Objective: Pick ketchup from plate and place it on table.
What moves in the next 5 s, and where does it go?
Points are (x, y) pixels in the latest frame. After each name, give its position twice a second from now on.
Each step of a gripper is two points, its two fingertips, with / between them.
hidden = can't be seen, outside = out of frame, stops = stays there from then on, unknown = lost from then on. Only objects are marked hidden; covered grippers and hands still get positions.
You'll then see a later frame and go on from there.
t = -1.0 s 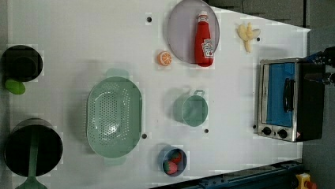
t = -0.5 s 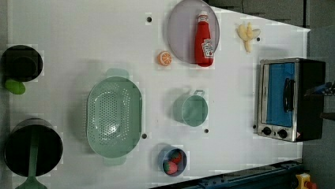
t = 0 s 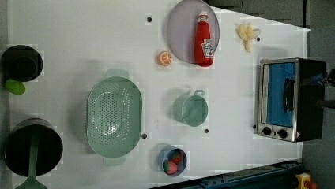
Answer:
red ketchup bottle: (204, 42) (204, 42) (204, 42) (204, 42) (204, 42) (204, 42) (201, 39) (213, 39) (226, 39) (246, 53) (271, 75)
robot gripper: (302, 82)/(316, 103) (268, 77)/(284, 93) (238, 68)/(255, 78) (220, 57)/(238, 65) (211, 47)/(229, 53) (199, 48)/(214, 52) (190, 50)/(203, 52) (202, 50)/(214, 52) (215, 51)/(227, 53) (234, 65)/(247, 68) (255, 87)/(270, 89)

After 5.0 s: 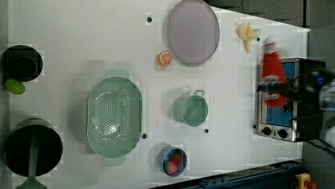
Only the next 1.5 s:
red ketchup bottle: (273, 77) (233, 95) (220, 95) (213, 97)
robot gripper: (257, 88)/(272, 91) (221, 104)/(234, 105) (214, 101)/(228, 105) (222, 96)/(238, 105)

